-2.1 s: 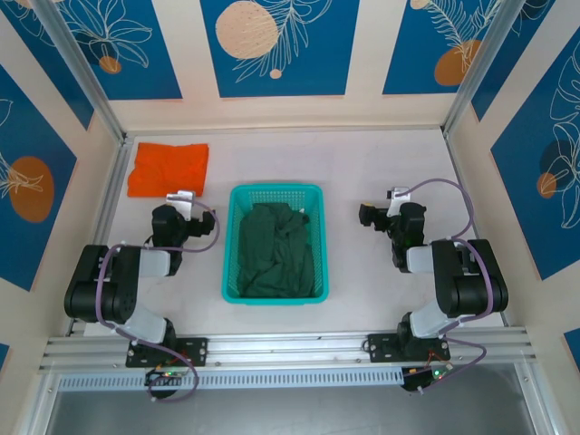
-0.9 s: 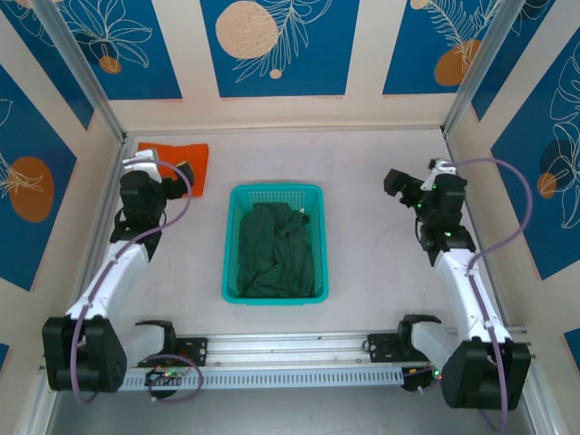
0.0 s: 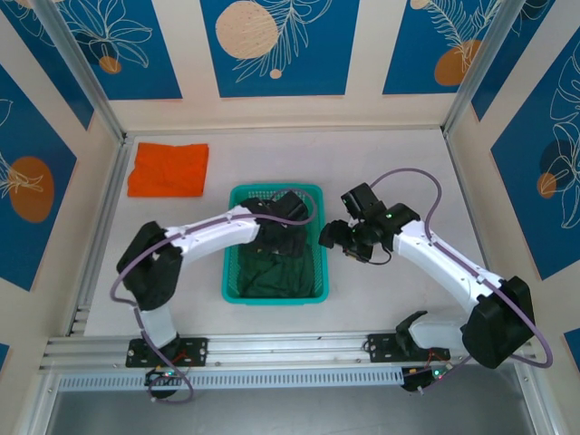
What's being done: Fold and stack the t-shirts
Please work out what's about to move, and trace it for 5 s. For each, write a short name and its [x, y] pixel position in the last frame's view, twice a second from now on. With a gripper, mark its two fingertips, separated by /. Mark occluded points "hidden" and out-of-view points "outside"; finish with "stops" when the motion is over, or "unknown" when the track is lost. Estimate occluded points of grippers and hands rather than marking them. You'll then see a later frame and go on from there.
dark green t-shirt: [275, 251] [279, 251] [237, 212] [195, 172] [228, 207] [261, 242] [274, 253] stops
teal plastic basket: [275, 245] [275, 245] [311, 219] [347, 194] [372, 169] [398, 144] [409, 134] stops
robot's left gripper: [264, 246]/[293, 249] [284, 251]/[284, 251] [278, 181]/[278, 181] [163, 143]/[163, 143] [218, 197]/[218, 197] [274, 232]/[274, 232] [287, 230]/[287, 230] [258, 203]/[284, 199] [245, 237]/[268, 227] [269, 231]/[285, 223] [274, 230]/[276, 229]
robot's right gripper: [325, 243]/[347, 252] [325, 252]/[342, 259] [325, 261]/[334, 265] [362, 226]/[365, 230] [382, 187]/[384, 191] [389, 160]/[390, 164] [393, 152]/[395, 166] [373, 162]/[384, 192] [317, 252]/[338, 267] [291, 280]/[305, 287] [279, 277]/[291, 282]

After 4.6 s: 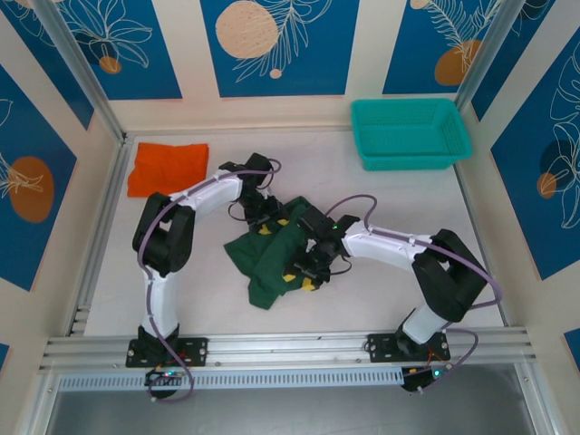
dark green t-shirt: [277, 251] [277, 251] [276, 249] [276, 215] [271, 181] [258, 189] [276, 178] [274, 184] [278, 202] [278, 211] [277, 217]
robot's left gripper: [272, 231]/[284, 225] [274, 229]/[275, 229] [264, 210]/[265, 210] [208, 141]/[209, 140] [135, 92]/[137, 92] [130, 80]/[131, 79] [189, 54]/[190, 54] [171, 188]/[171, 188] [173, 199]/[174, 198] [162, 241]/[173, 228] [235, 262]/[247, 249]
robot's right gripper: [288, 279]/[301, 286] [277, 276]/[289, 281] [290, 265]/[290, 265] [366, 179]/[367, 180] [407, 111]/[407, 112] [408, 105]/[408, 105] [389, 66]/[389, 67] [381, 185]/[381, 186] [380, 201]/[380, 201] [381, 256]/[381, 256] [378, 269]/[378, 270]

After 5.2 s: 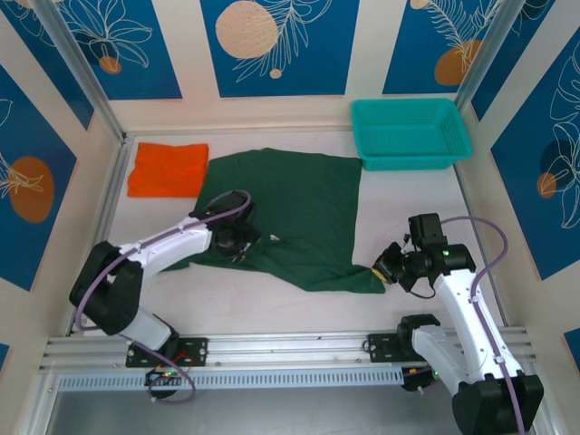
dark green t-shirt: [276, 219] [275, 216] [274, 215] [274, 216] [274, 217] [274, 217] [276, 212] [288, 171] [280, 183] [263, 227] [262, 227]
robot's left gripper: [243, 255]/[255, 241] [250, 248]/[250, 248] [246, 180]/[253, 174] [242, 250]/[255, 238] [252, 258]/[260, 252] [249, 263]/[258, 257] [246, 244]/[246, 244] [257, 92]/[257, 92] [143, 227]/[157, 218] [192, 239]/[210, 227] [216, 270]/[235, 262]
robot's right gripper: [375, 270]/[376, 270] [376, 260]/[377, 260] [381, 211]/[382, 211] [378, 233]/[379, 233] [378, 235]/[379, 235] [378, 235]/[379, 235] [379, 234]/[379, 234] [388, 147]/[389, 148] [302, 284]/[308, 284] [335, 213]/[354, 222] [332, 219]/[345, 224]

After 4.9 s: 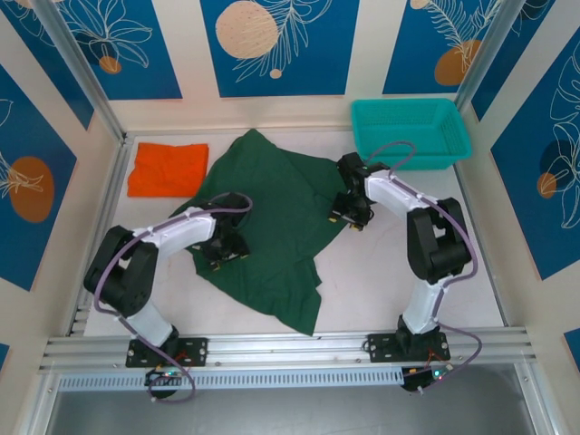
dark green t-shirt: [263, 227] [259, 230] [254, 233] [254, 233] [254, 233] [254, 233] [254, 233] [255, 231] [263, 220] [262, 223] [273, 158]
robot's left gripper: [220, 266]/[240, 257] [198, 272]/[217, 264] [188, 258]/[209, 250] [197, 248]/[218, 241] [242, 306]/[259, 306] [242, 324]/[261, 330] [244, 327]/[263, 333] [257, 324]/[257, 324] [217, 261]/[217, 261] [198, 254]/[198, 254] [179, 80]/[179, 80]
robot's right gripper: [336, 220]/[351, 226] [324, 230]/[331, 233] [300, 255]/[317, 261] [366, 224]/[379, 234] [362, 224]/[370, 231] [364, 224]/[366, 226] [361, 223]/[362, 223] [361, 223]/[361, 223] [362, 204]/[362, 205] [366, 207]/[367, 208] [410, 54]/[411, 55]

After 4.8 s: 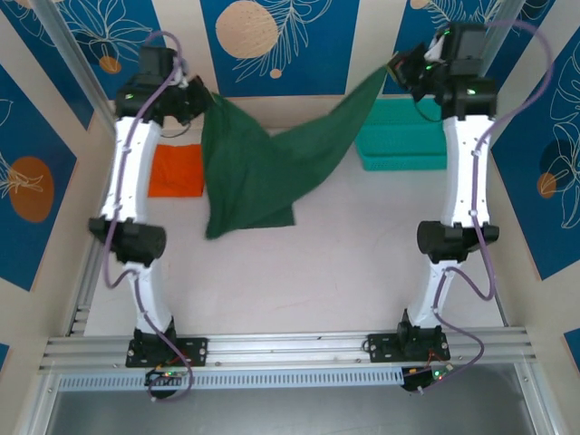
dark green t-shirt: [270, 163] [279, 147] [278, 217] [277, 219] [276, 221] [275, 223] [275, 223] [277, 212] [281, 198] stops
robot's left gripper: [210, 102]/[210, 102] [170, 171]/[170, 171] [184, 270]/[188, 269] [182, 294]/[194, 284] [189, 314]/[196, 307] [190, 318]/[201, 312] [195, 312]/[195, 312] [208, 242]/[208, 242] [217, 187]/[217, 187] [193, 186]/[209, 178] [220, 224]/[228, 220]
robot's right gripper: [389, 65]/[389, 66] [406, 172]/[407, 173] [380, 257]/[381, 257] [384, 276]/[384, 277] [384, 276]/[385, 277] [381, 271]/[381, 272] [384, 270]/[385, 270] [390, 243]/[390, 244] [388, 222]/[389, 222] [390, 212]/[398, 221] [352, 233]/[356, 236]

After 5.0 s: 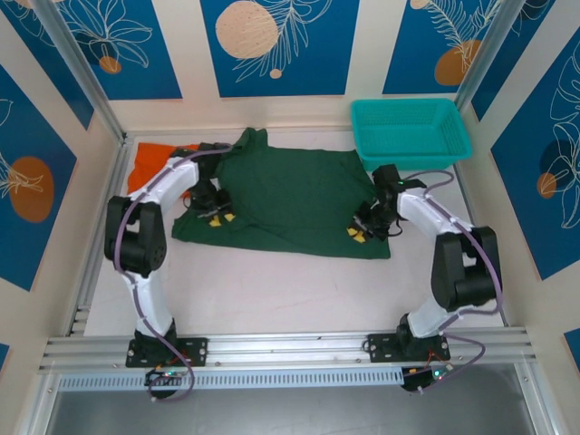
dark green t-shirt: [281, 198] [279, 201] [270, 223] [269, 234] stops
robot's left gripper: [220, 223]/[228, 220] [215, 236]/[223, 233] [207, 269]/[216, 265] [201, 286]/[213, 278] [212, 289]/[223, 278] [219, 289]/[226, 281] [219, 286]/[224, 281] [222, 278]/[222, 277] [226, 258]/[226, 258] [247, 240]/[247, 240] [253, 231]/[259, 232]
robot's right gripper: [353, 233]/[356, 236] [356, 255]/[363, 262] [359, 262]/[367, 271] [363, 270]/[377, 287] [337, 253]/[355, 265] [329, 261]/[348, 271] stops

